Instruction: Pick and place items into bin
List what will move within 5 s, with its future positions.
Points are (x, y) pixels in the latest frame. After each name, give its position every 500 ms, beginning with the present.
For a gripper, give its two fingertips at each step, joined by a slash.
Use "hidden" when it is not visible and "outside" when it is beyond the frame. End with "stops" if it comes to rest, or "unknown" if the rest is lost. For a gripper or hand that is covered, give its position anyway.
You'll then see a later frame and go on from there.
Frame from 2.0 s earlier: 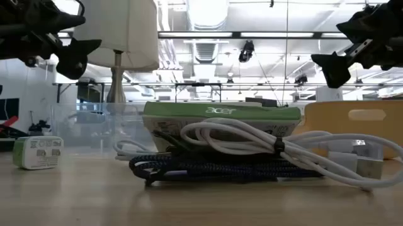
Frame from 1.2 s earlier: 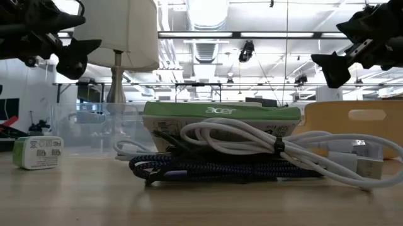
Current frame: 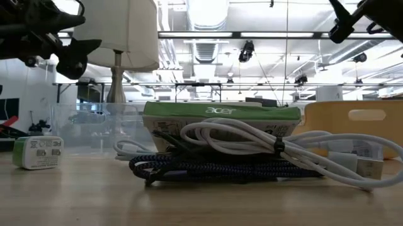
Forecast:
white power adapter: (366, 151) (366, 151) (366, 151) (366, 151) (366, 151) (366, 151) (366, 151) (366, 151) (361, 151) (283, 46) (210, 60)
robot's left gripper: (99, 45)/(86, 29) (99, 45)/(86, 29) (99, 45)/(86, 29) (99, 45)/(86, 29) (99, 45)/(86, 29) (99, 45)/(86, 29) (99, 45)/(86, 29) (99, 45)/(86, 29) (99, 45)/(86, 29) (99, 45)/(86, 29) (99, 29)/(85, 9)
robot's right gripper: outside outside outside/(290, 22) (375, 20)/(317, 47) outside/(330, 98) (402, 140)/(331, 138) (386, 155)/(322, 146) (401, 166)/(333, 156) (375, 165)/(338, 159) (280, 48)/(266, 57) (204, 63)/(211, 71)

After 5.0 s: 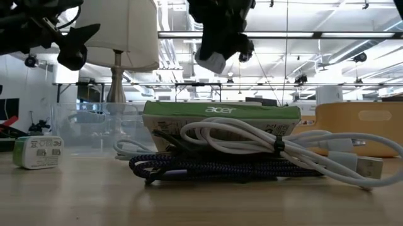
white power adapter: (210, 60) (217, 94) hidden hidden hidden hidden hidden hidden hidden hidden hidden
green and white power adapter: (38, 153) (38, 153) (38, 153) (38, 153) (38, 153) (38, 153) (38, 153) (38, 153) (38, 153) (70, 107) hidden
robot's left gripper: (99, 29)/(85, 9) (101, 20)/outside (103, 18)/outside (100, 15)/outside (91, 47)/(71, 41) (53, 100)/(13, 99) (67, 104)/(17, 101) (69, 133)/(19, 135) (57, 157)/(4, 163) (72, 131)/(51, 132) (188, 67)/(181, 69)
robot's right gripper: (204, 63)/(211, 71) (211, 100)/(218, 102) (210, 93)/(221, 97) (218, 61)/(220, 67) (243, 57)/(239, 62) (248, 56)/(250, 62) (255, 52)/(255, 58) (263, 48)/(260, 51) (266, 50)/(262, 52) (266, 39)/(269, 43) (284, 8)/(298, 16)

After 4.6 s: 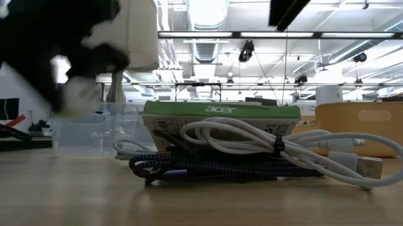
green and white Acer box: (221, 128) (221, 128) (221, 128) (221, 128) (221, 128) (221, 128) (221, 128) (220, 128) (217, 125) (222, 63) (330, 47)
white USB cable with black tie: (293, 153) (293, 153) (293, 153) (293, 153) (293, 153) (293, 153) (293, 153) (292, 150) (272, 142) (297, 166) (296, 166)
robot's left gripper: (93, 106)/(74, 105) (203, 70)/(198, 72) (216, 101)/(213, 105) (139, 80)/(125, 76) (130, 81)/(113, 74) (159, 117)/(135, 117) (170, 114)/(146, 115) (175, 110)/(152, 109) (175, 110)/(152, 109) (170, 96)/(153, 93) (169, 47)/(166, 38)
robot's right gripper: (273, 29)/(279, 33) (283, 9)/(297, 17) (283, 10)/(297, 17) (284, 19)/(290, 24) (334, 67)/(292, 70) (315, 118)/(278, 105) (289, 126)/(270, 109) (290, 138)/(273, 120) (266, 139)/(260, 129) (265, 47)/(264, 48) (354, 28)/(357, 29)

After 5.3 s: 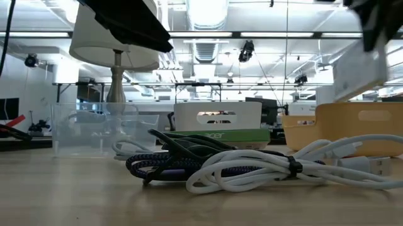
green and white Acer box: (360, 68) (326, 104) (327, 120) (327, 124) (327, 125) hidden hidden hidden hidden hidden hidden
green and white Acer box: (215, 143) (215, 143) (215, 143) (215, 143) (215, 143) (215, 143) (215, 143) (215, 143) (215, 143) (215, 148) (210, 94)
robot's left gripper: (169, 47)/(166, 39) (169, 51)/(165, 43) (169, 51)/(165, 43) (169, 51)/(165, 43) (169, 51)/(166, 43) (169, 51)/(166, 43) (163, 59)/(157, 51) (140, 76)/(126, 70) (122, 85)/(105, 80) (109, 86)/(86, 80) (111, 83)/(88, 77)
robot's right gripper: (369, 54)/(372, 54) (332, 92)/(336, 93) (334, 101)/(352, 103) (330, 81)/(350, 82) (312, 102)/(313, 102) (357, 109)/(357, 109) (295, 61)/(296, 62) (296, 86)/(280, 80) (252, 153)/(246, 131) (236, 158)/(237, 143) (223, 72)/(225, 72)

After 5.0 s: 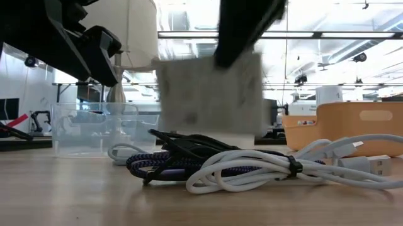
green and white Acer box: (210, 94) (254, 96) (299, 98) (343, 100) (325, 115) hidden hidden hidden hidden hidden hidden
small white coiled cable: (148, 154) (148, 154) (148, 154) (148, 154) (148, 154) (148, 154) (148, 154) (148, 154) (148, 154) (150, 154) (156, 81)
robot's left gripper: (111, 83)/(88, 77) (120, 73)/(99, 63) (120, 73)/(99, 64) (124, 73)/(106, 65) (124, 75)/(106, 67) (124, 75)/(106, 66) (95, 102)/(75, 99) (130, 118)/(107, 120) (152, 160)/(137, 164) (143, 163)/(140, 163) (158, 73)/(158, 73)
robot's right gripper: (223, 72)/(225, 72) (311, 21)/(315, 22) (340, 45)/(343, 45) (339, 88)/(341, 87) (325, 104)/(336, 96) (298, 104)/(313, 101) (258, 62)/(267, 73) (285, 55)/(289, 70) (297, 55)/(300, 70) (293, 57)/(297, 70) (283, 56)/(290, 67)

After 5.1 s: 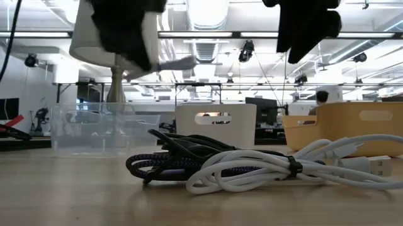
small white coiled cable: (157, 67) (108, 96) (110, 138) stops
white USB cable with black tie: (296, 166) (296, 166) (296, 166) (296, 166) (296, 167) (296, 167) (297, 169) (297, 168) (261, 87) (165, 44) (113, 75)
robot's left gripper: (148, 70)/(148, 70) (108, 95)/(108, 95) (107, 99)/(120, 92) (101, 57)/(94, 37) (85, 48)/(67, 26) (72, 47)/(49, 24) (73, 46)/(48, 24) (74, 46)/(50, 24) (78, 49)/(59, 29) (36, 40)/(14, 20) (24, 28)/(14, 19)
robot's right gripper: (280, 57)/(290, 66) (274, 59)/(288, 66) (274, 59)/(284, 65) (333, 75)/(303, 89) (376, 123)/(312, 126) (344, 142)/(292, 137) (337, 172)/(292, 160) (325, 201)/(291, 189) (319, 112)/(315, 114) (118, 42)/(121, 46) (108, 76)/(110, 78)

